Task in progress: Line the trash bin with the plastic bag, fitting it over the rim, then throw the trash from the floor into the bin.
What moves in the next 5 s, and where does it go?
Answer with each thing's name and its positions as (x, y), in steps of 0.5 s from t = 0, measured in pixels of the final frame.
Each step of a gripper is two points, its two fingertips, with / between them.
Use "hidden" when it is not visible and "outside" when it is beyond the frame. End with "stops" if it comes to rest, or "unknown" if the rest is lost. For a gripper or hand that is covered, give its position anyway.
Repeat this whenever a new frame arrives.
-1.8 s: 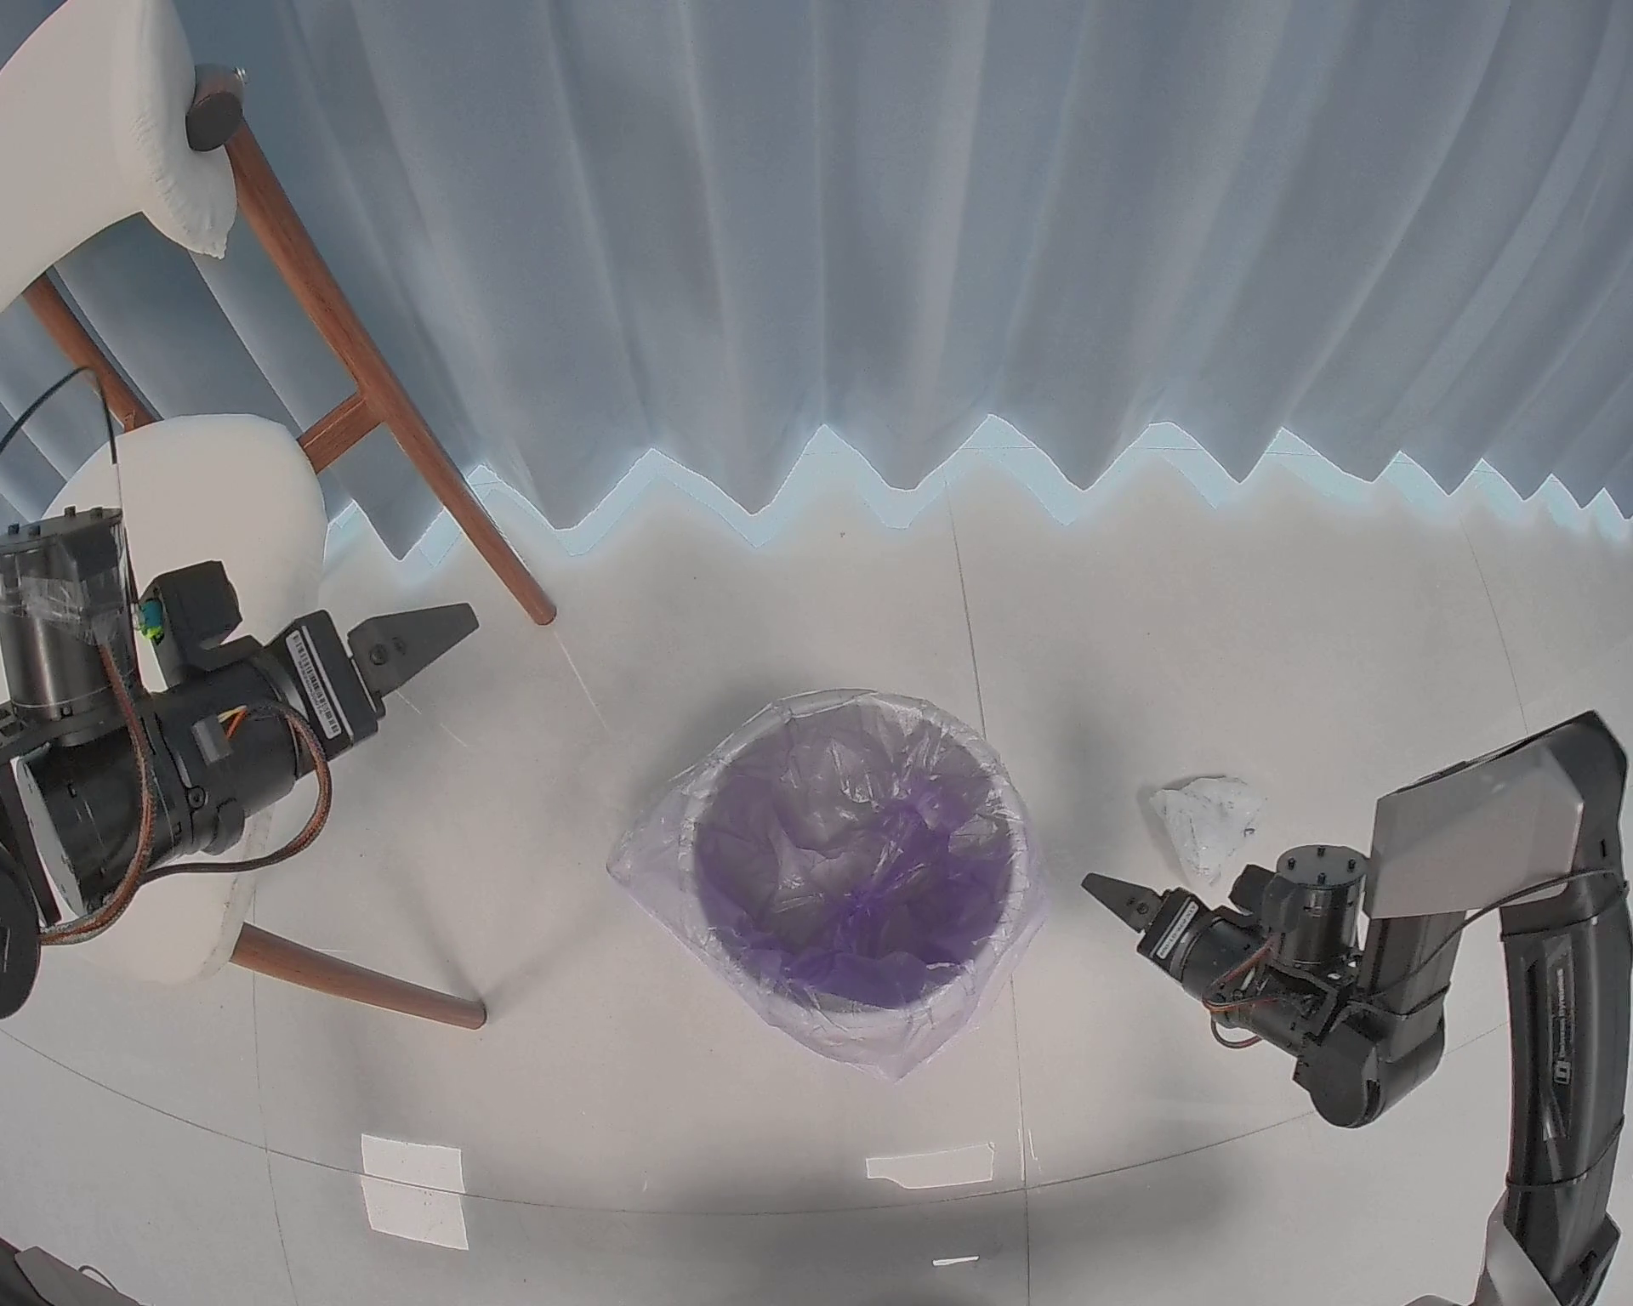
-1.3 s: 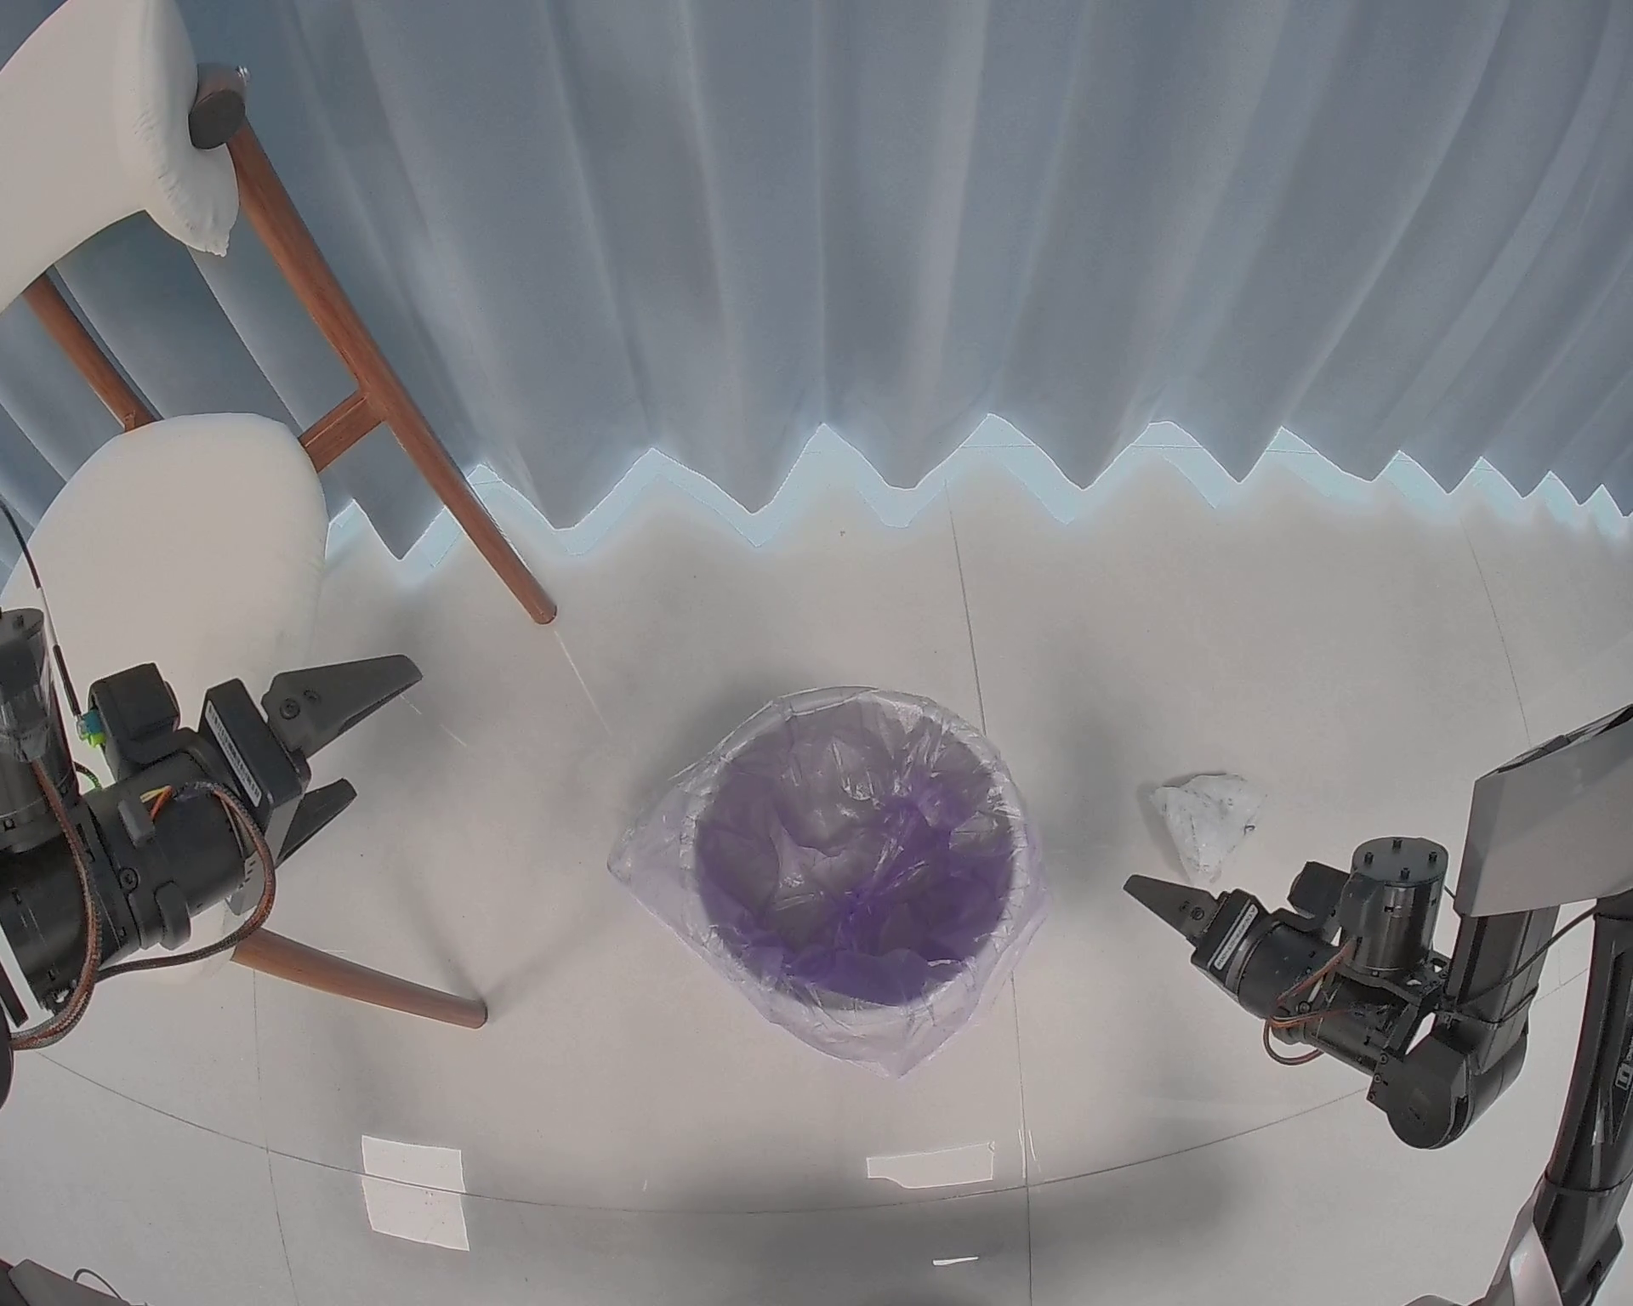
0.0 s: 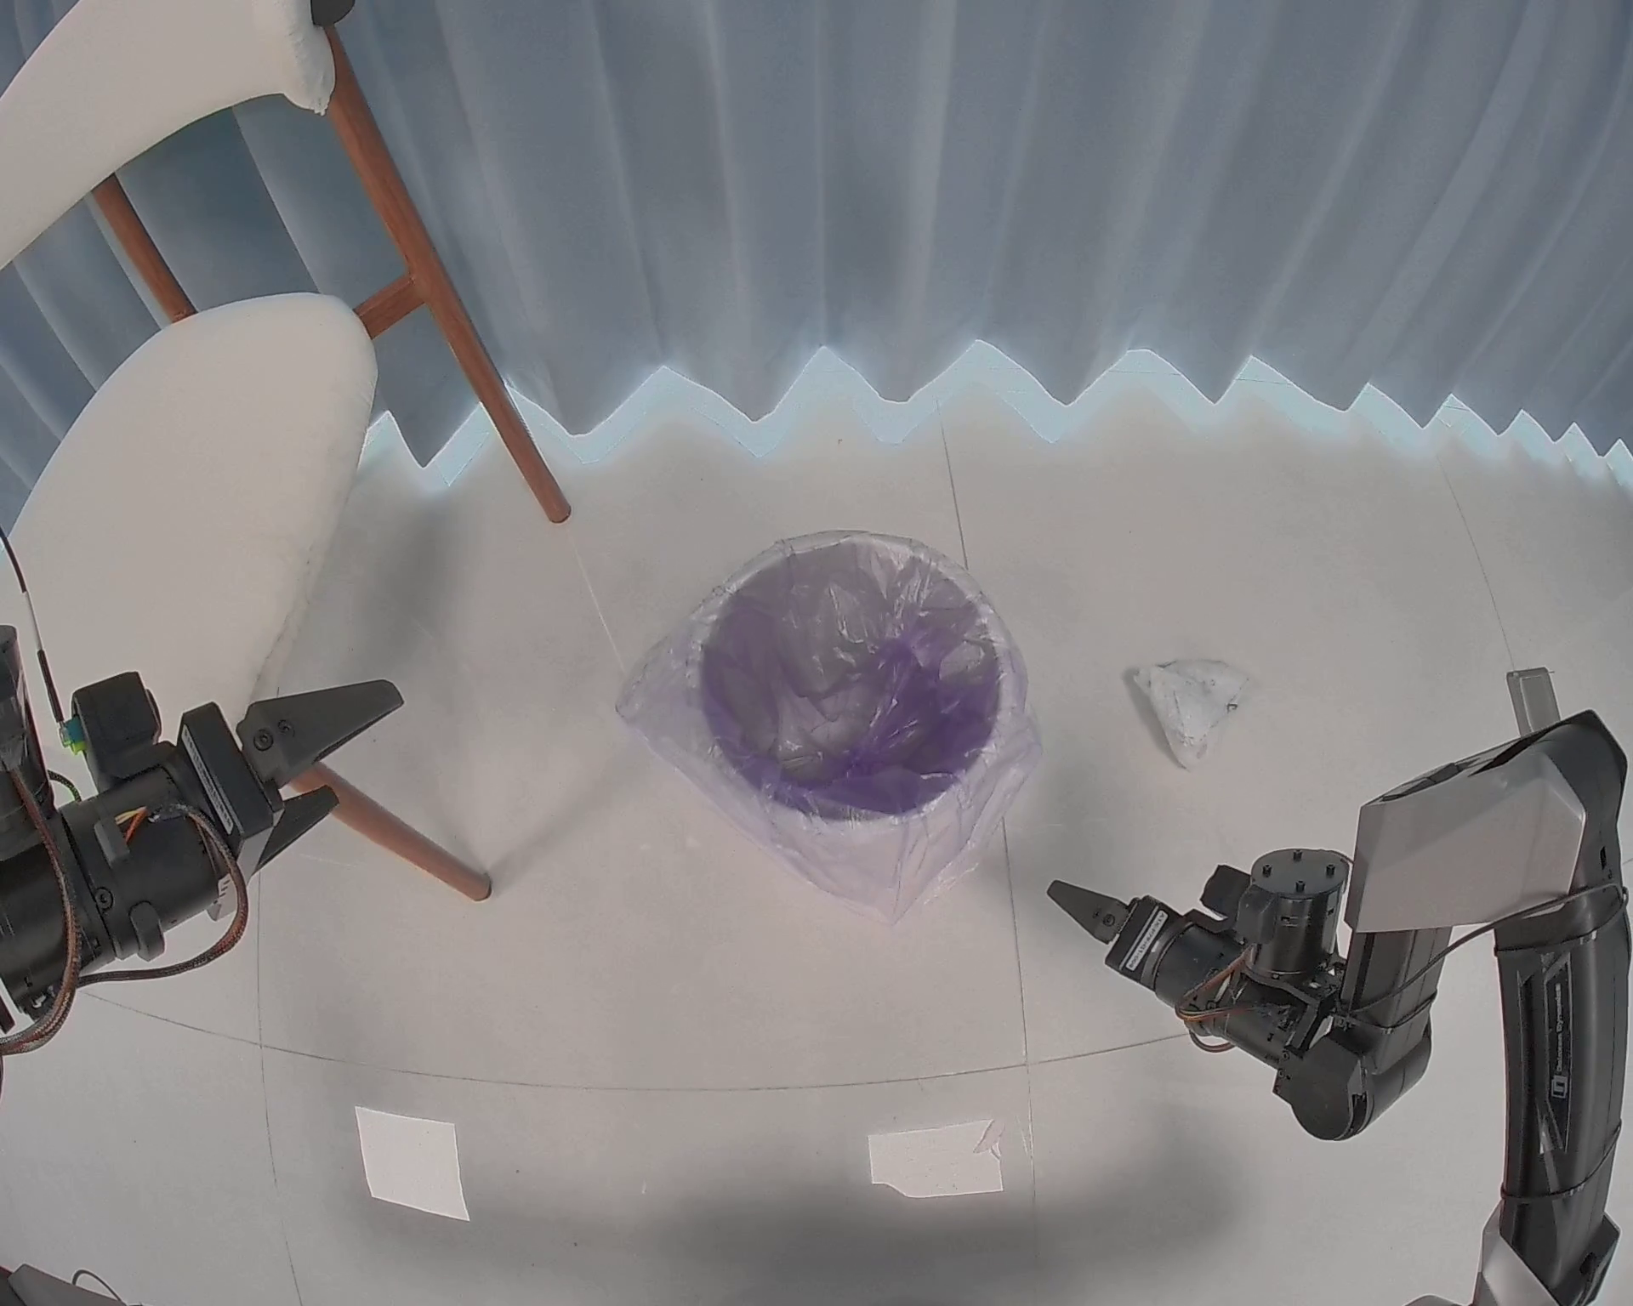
white round trash bin: (850, 684) (850, 656) (850, 628) stops
purple plastic bag: (842, 707) (841, 677) (840, 648) stops
crumpled white trash: (1189, 704) (1186, 682) (1184, 661) stops
robot's left gripper: (337, 795)/(395, 700) (332, 800)/(393, 710) (326, 800)/(393, 720) (314, 810)/(382, 732) (307, 822)/(373, 745) (324, 816)/(398, 748) (460, 779)/(536, 707) (606, 720)/(647, 638) (643, 710)/(661, 627) (655, 676)/(656, 671) (716, 731)/(717, 727)
robot's right gripper: (1059, 896)/(1128, 935) (1027, 782)/(1086, 827) (1015, 704)/(1062, 757) (1011, 729)/(1030, 749) (1012, 755)/(1015, 758) (1050, 779)/(1054, 782) (1158, 766)/(1161, 770) (1267, 721)/(1269, 726) (1307, 716)/(1308, 721) stops

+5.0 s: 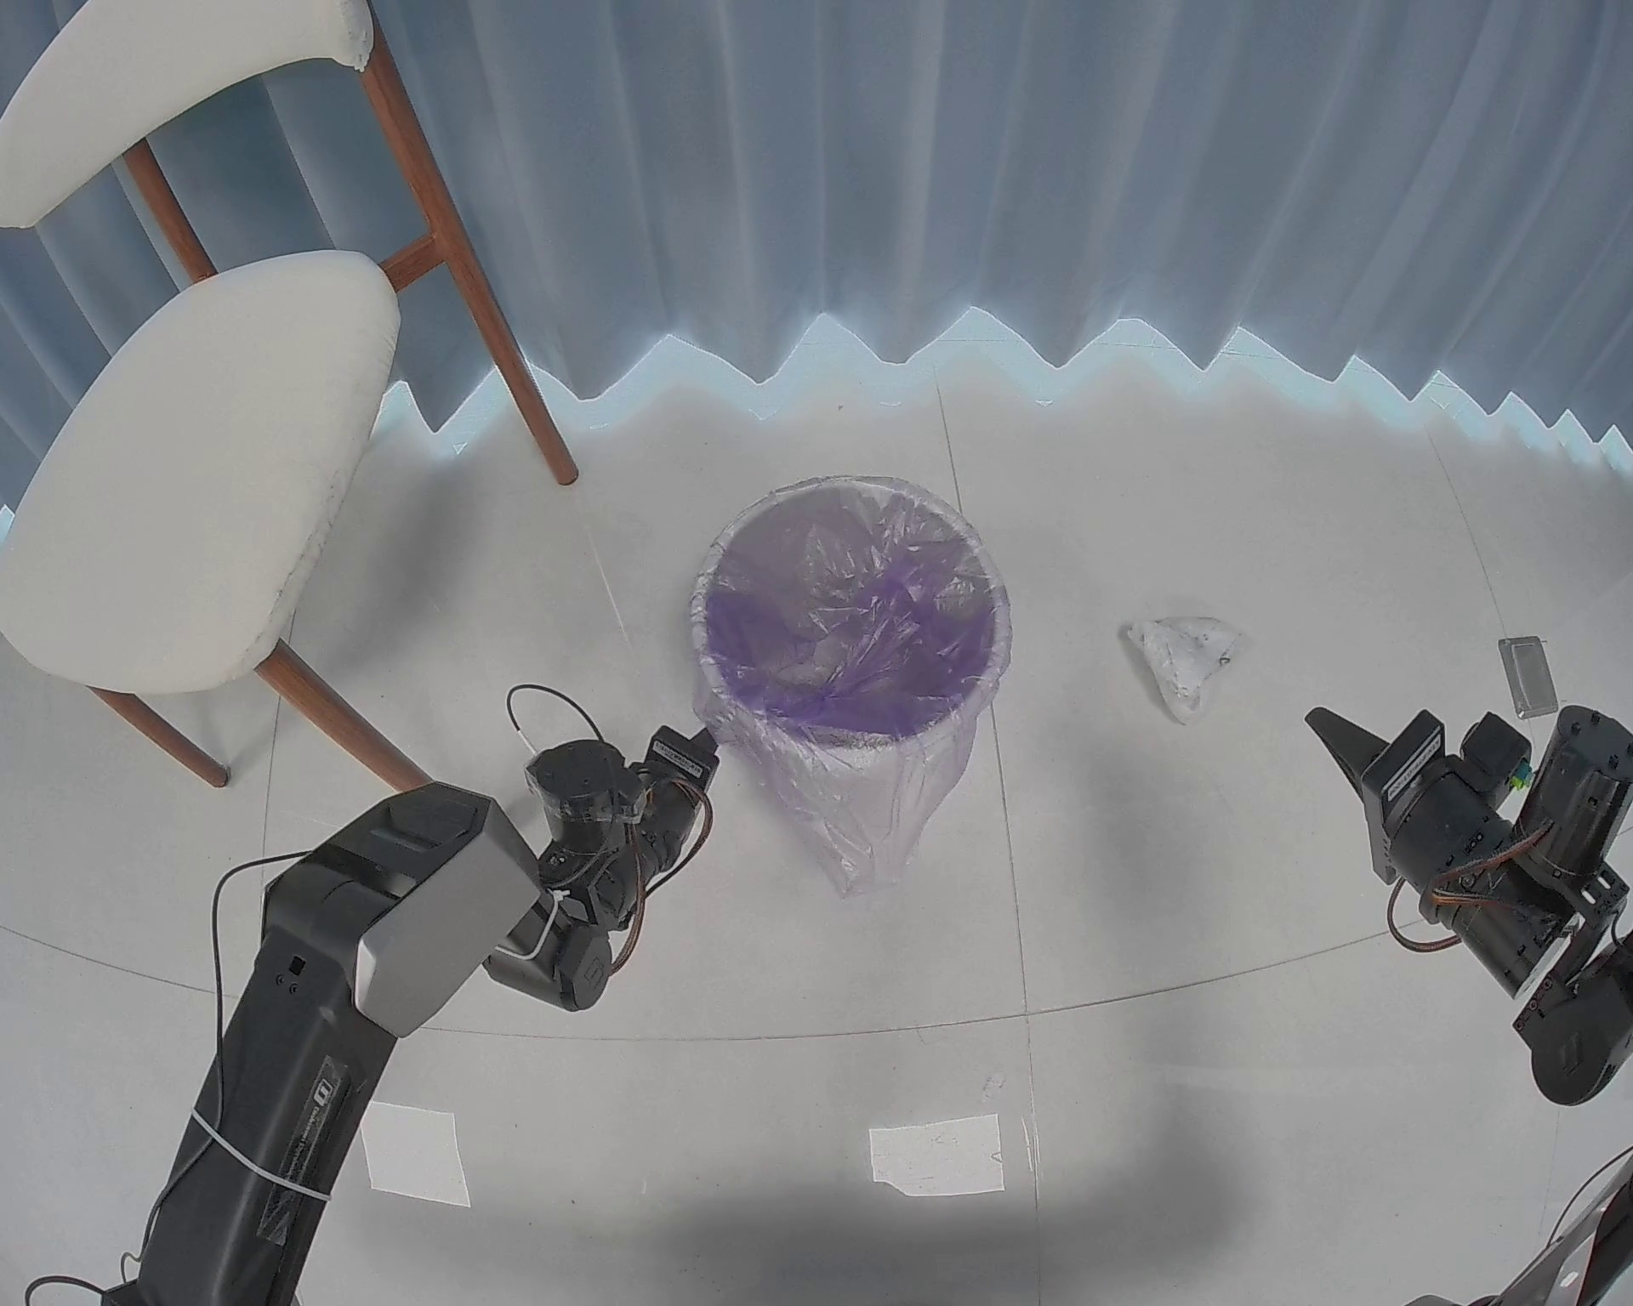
white round trash bin: (850, 628) (850, 628) (850, 628) (850, 628) (850, 647) (850, 706) (850, 717) stops
purple plastic bag: (850, 656) (848, 659) (847, 661) (847, 662) (847, 685) (847, 741) (847, 753) (848, 751) (847, 749) (841, 754) (837, 759)
crumpled white trash: (1184, 661) (1184, 661) (1184, 661) (1184, 661) (1187, 675) (1197, 718) (1197, 727) (1197, 727) (1197, 729) (1197, 734) hidden
robot's left gripper: (718, 733)/(719, 729) (692, 755)/(711, 705) (622, 832)/(662, 749) (464, 779)/(512, 688) (287, 773)/(345, 701) (220, 787)/(265, 720) (218, 808)/(264, 754) (217, 801)/(273, 761) (189, 788)/(247, 748) (185, 784)/(242, 745) (178, 746)/(234, 700)
robot's right gripper: (1315, 725)/(1317, 729) (1314, 727)/(1315, 732) (1310, 792)/(1312, 796) (1307, 856)/(1310, 860) (1309, 898)/(1313, 901) (1219, 956)/(1223, 957) (1035, 991)/(1041, 990) (906, 929)/(911, 929) (843, 904)/(848, 904) (857, 943)/(867, 942) (914, 854)/(1005, 919)

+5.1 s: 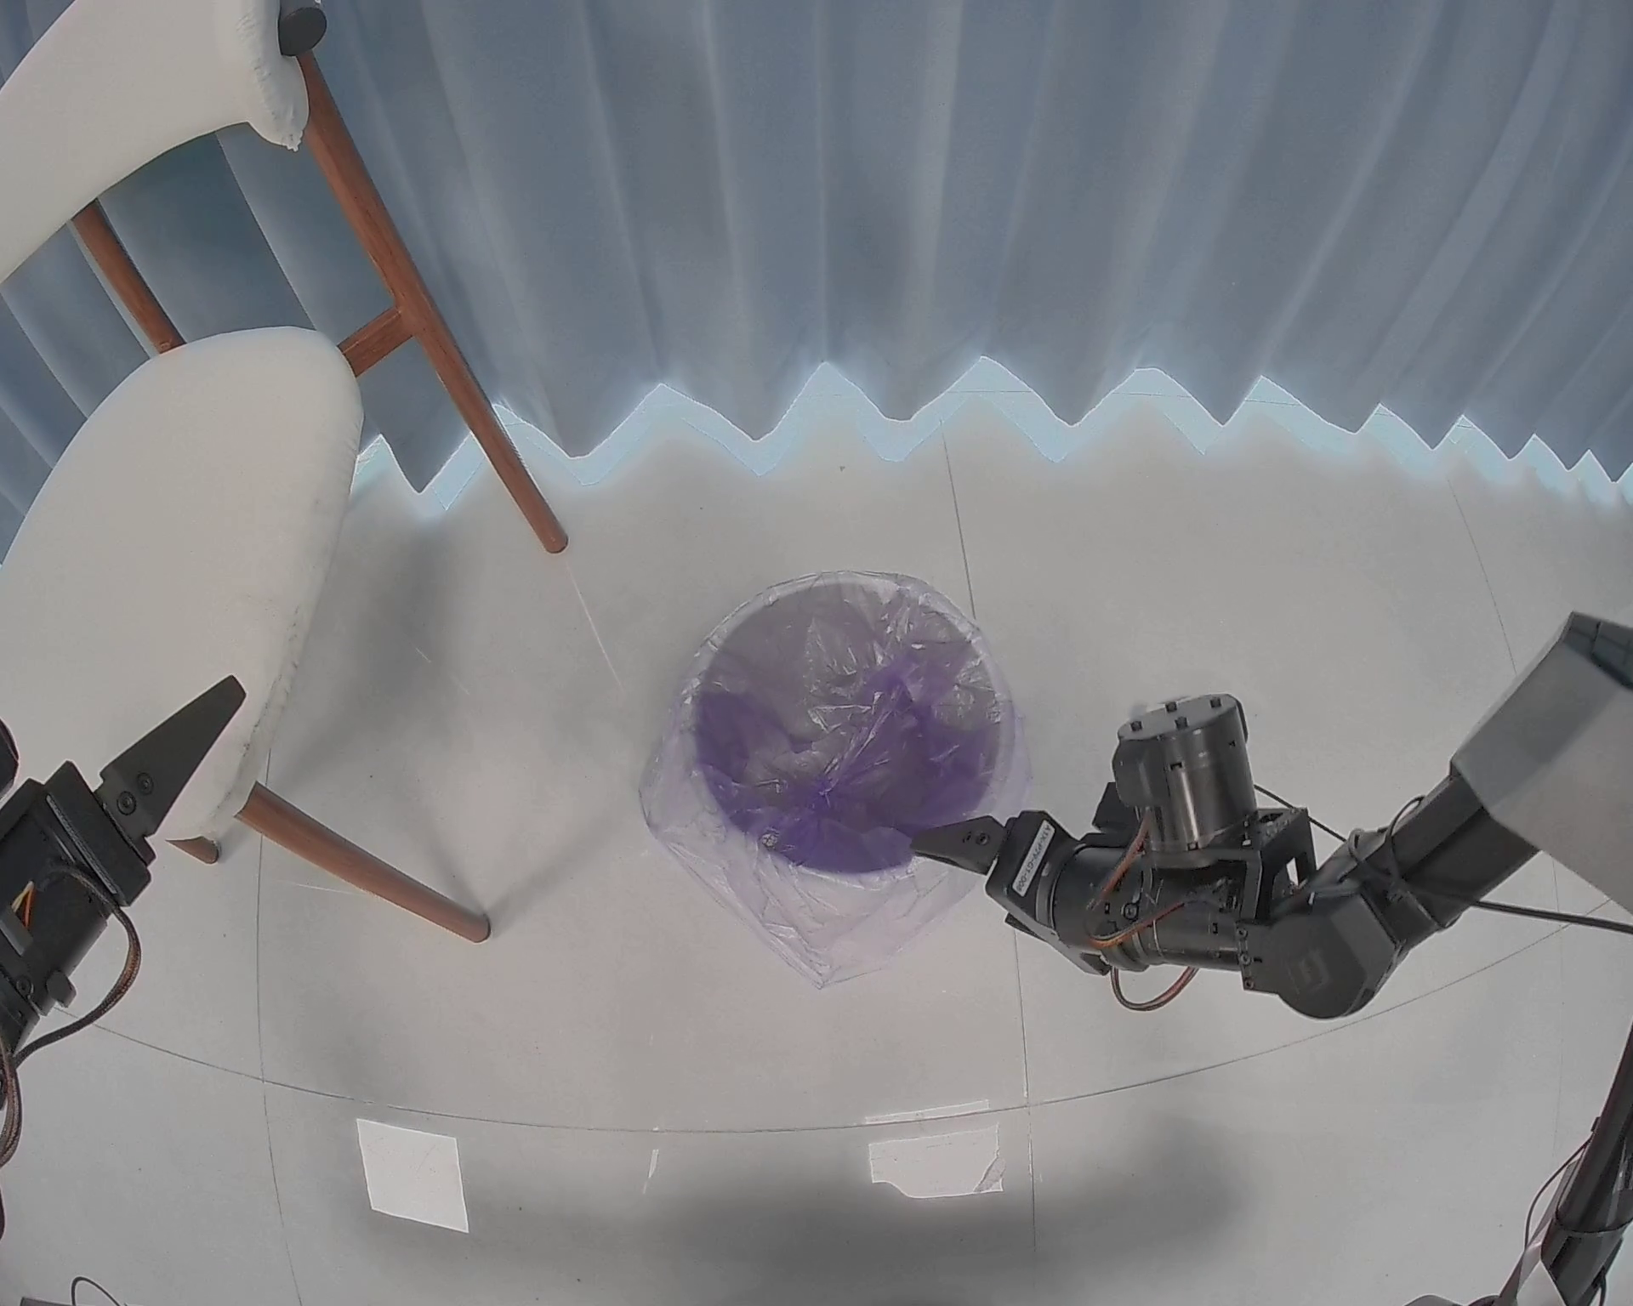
white round trash bin: (847, 730) (856, 737) (874, 740) (938, 736) (1024, 848) (961, 899) (920, 879) (904, 860) stops
purple plastic bag: (837, 760) (844, 767) (860, 769) (917, 756) (1013, 864) (962, 896) (924, 883) (910, 871) stops
robot's left gripper: (177, 739)/(233, 691) (167, 722)/(224, 668) (155, 720)/(212, 665) (151, 715)/(207, 662) (178, 689)/(231, 640) (184, 685)/(237, 636) (182, 689)/(235, 641) (182, 687)/(239, 646) (186, 697)/(245, 663) (176, 687)/(236, 648) (156, 733)/(220, 690)
robot's right gripper: (921, 852)/(1014, 923) (920, 791)/(1009, 875) (958, 813)/(969, 824) (1061, 767)/(1074, 769) (1094, 727)/(1101, 717) (995, 771)/(1003, 757) (930, 757)/(940, 746) (913, 782)/(982, 712) (1020, 705)/(1097, 655) (1198, 793)/(1270, 800) (1282, 909)/(1352, 910)

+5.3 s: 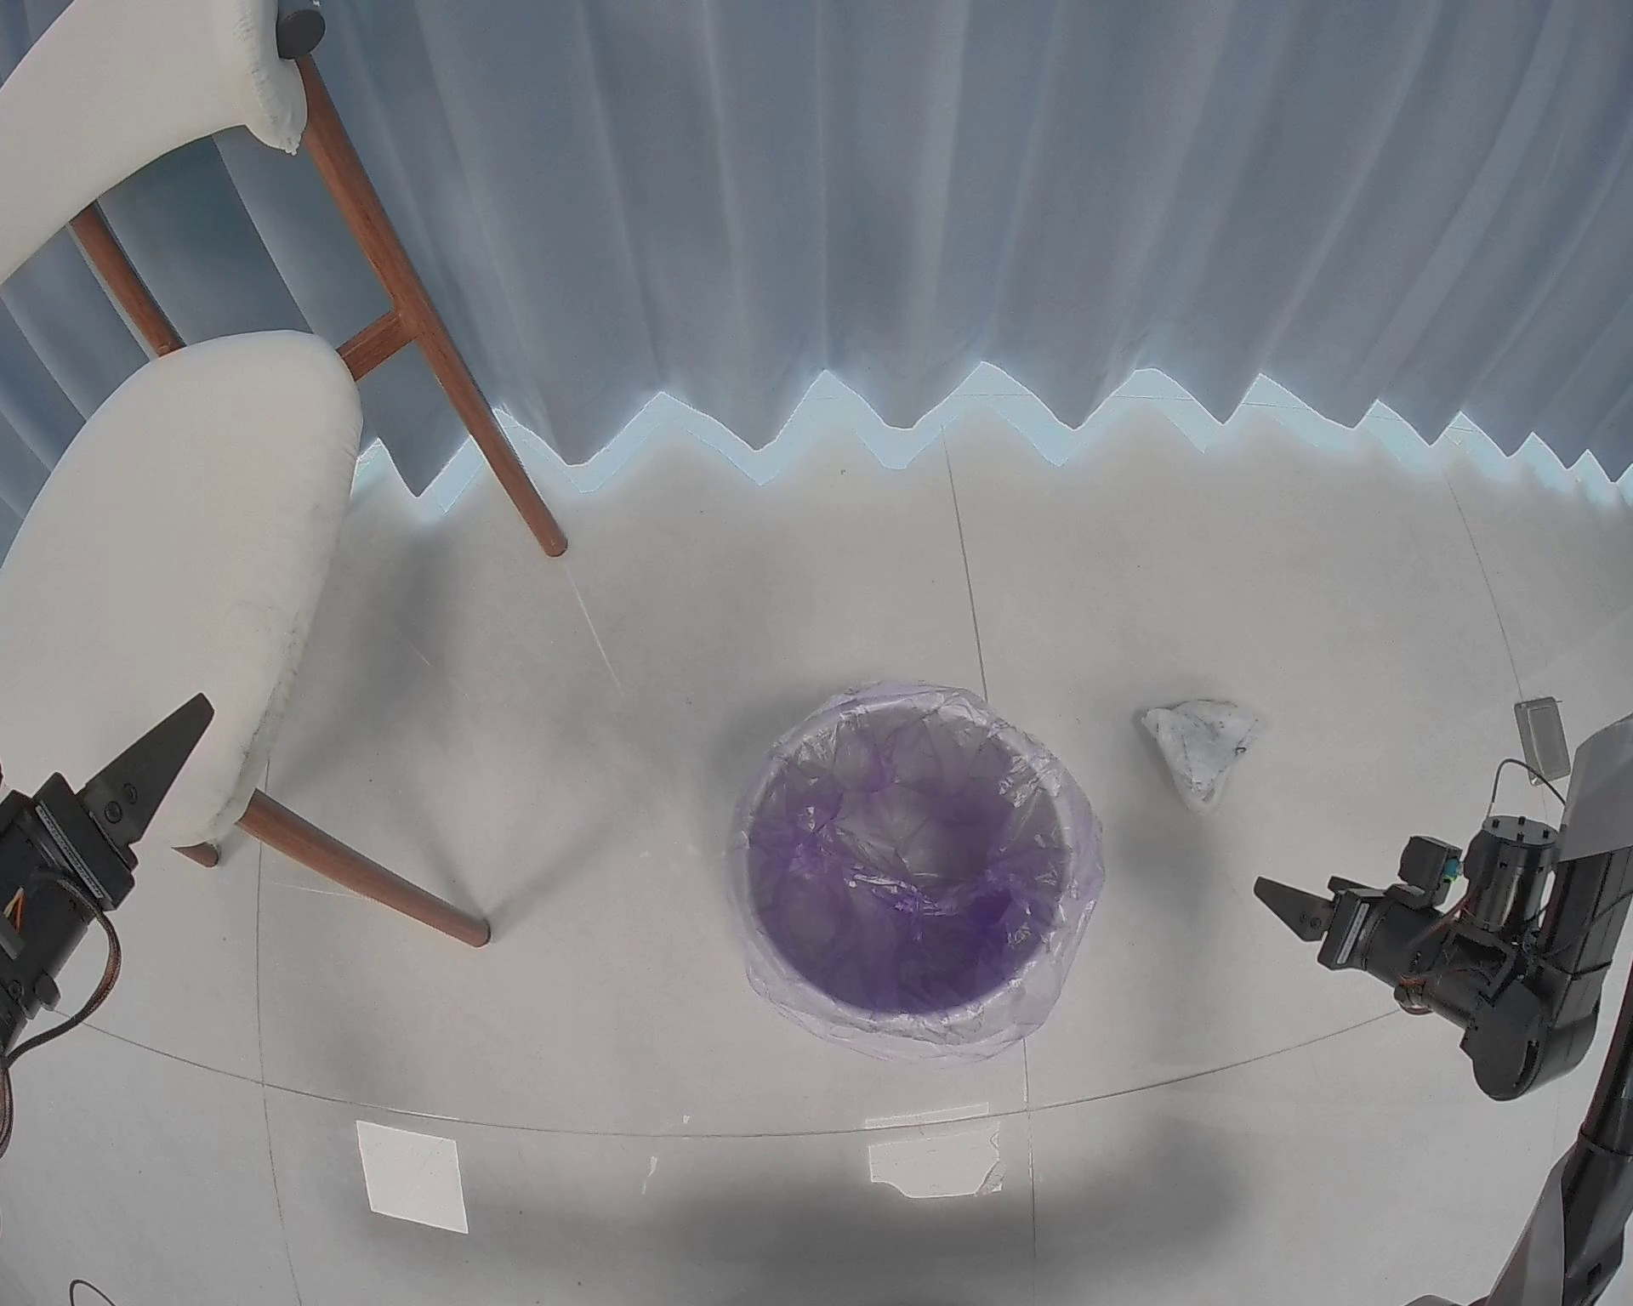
crumpled white trash: (1197, 747) (1197, 747) (1197, 745) (1201, 735) (1207, 735) (1302, 737) (1383, 746) (1407, 777) (1432, 807) (1291, 793) (1108, 768)
robot's left gripper: (139, 755)/(204, 709) (136, 759)/(202, 715) (134, 763)/(201, 718) (134, 781)/(202, 736) (132, 777)/(200, 732) (132, 766)/(203, 726) (124, 814)/(199, 804) (116, 1057)/(226, 1131) (78, 1098)/(194, 1158) stops
robot's right gripper: (1264, 892)/(1335, 894) (1237, 814)/(1309, 824) (1194, 767)/(1268, 777) (1173, 767)/(1236, 771) (1204, 778)/(1220, 779) (1274, 774)/(1290, 778) (1386, 795)/(1402, 799) (1473, 837)/(1488, 833) (1427, 892)/(1443, 877) (1302, 906)/(1320, 891) (1119, 843)/(1139, 829)

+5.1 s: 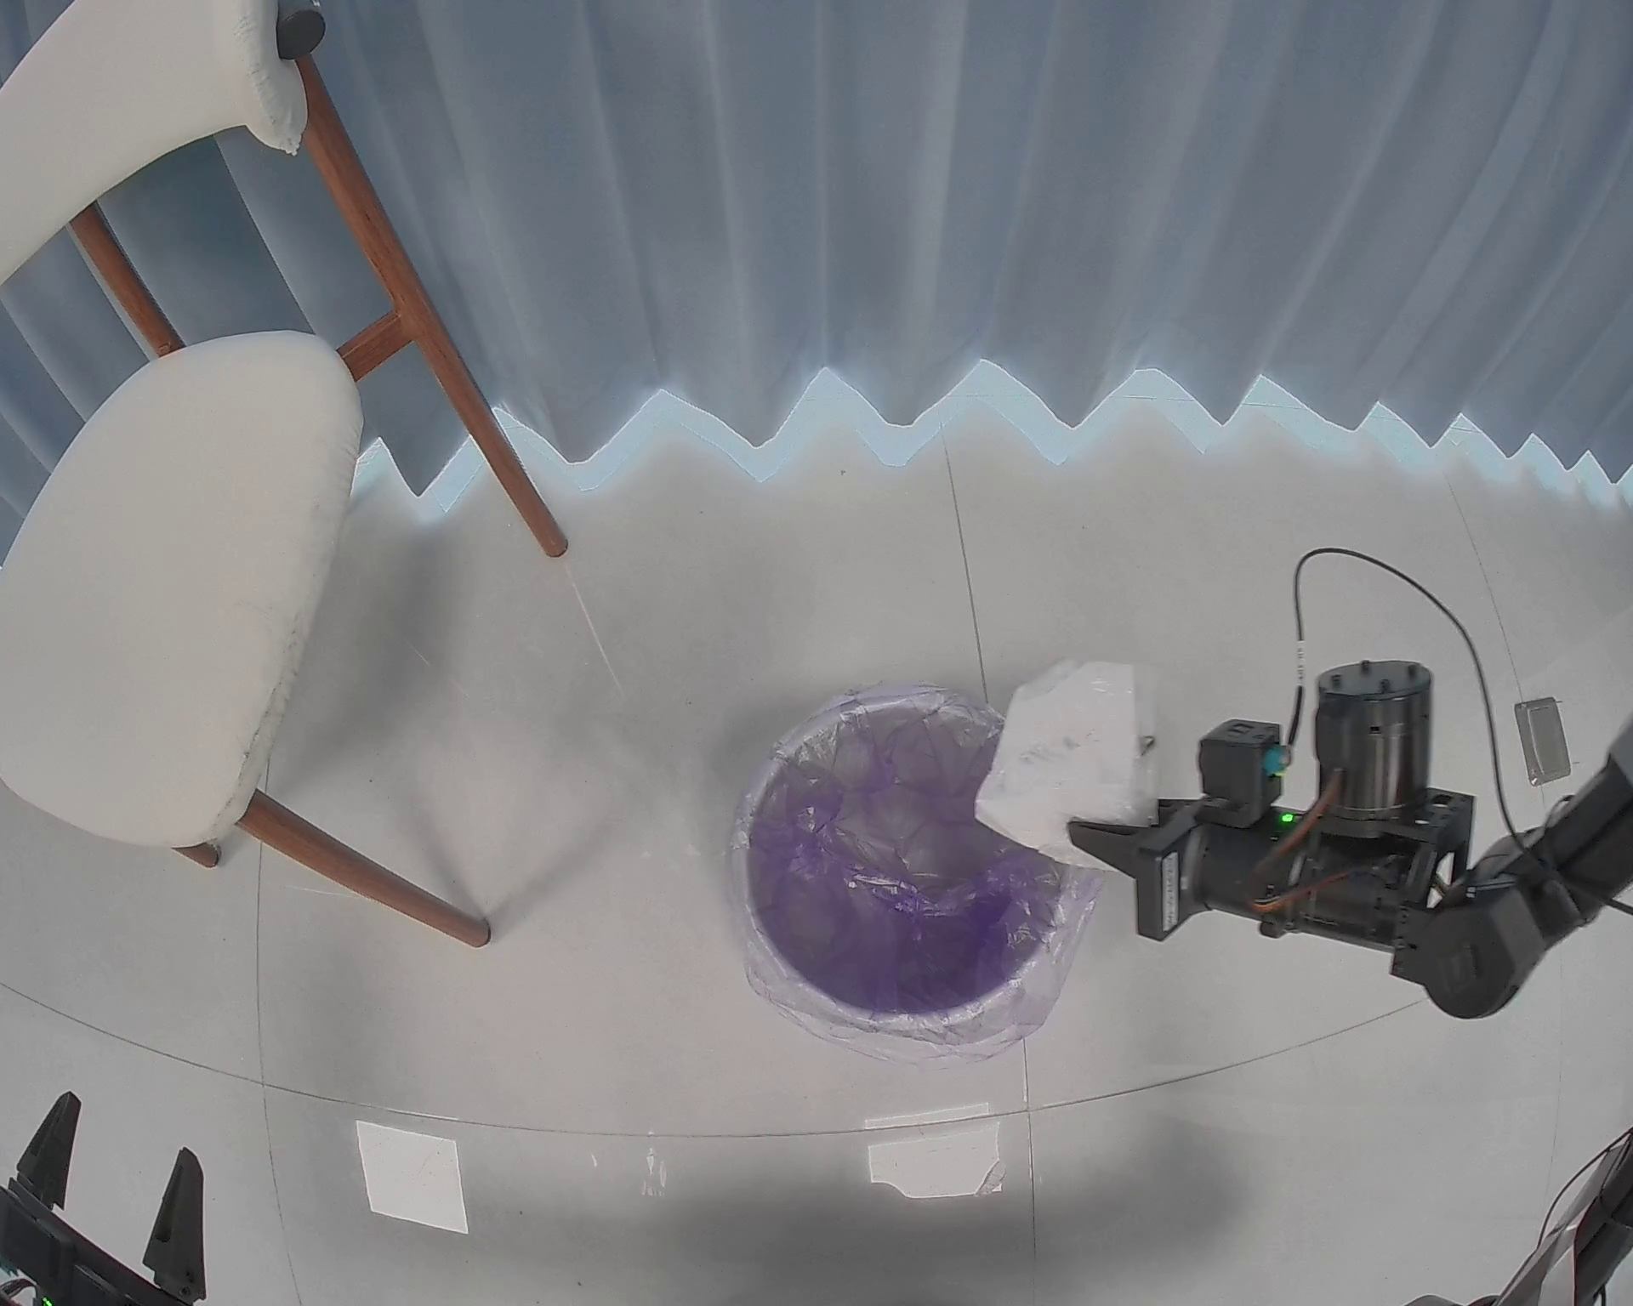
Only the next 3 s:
crumpled white trash: (1072, 763) (995, 788) (918, 814) (894, 842) (901, 860) stops
robot's right gripper: (1080, 833)/(1100, 819) (962, 854)/(983, 843) (925, 875)/(948, 863) (889, 894)/(995, 840) (1151, 827)/(1259, 780) (1447, 928)/(1538, 889) (1513, 1066)/(1603, 1018)

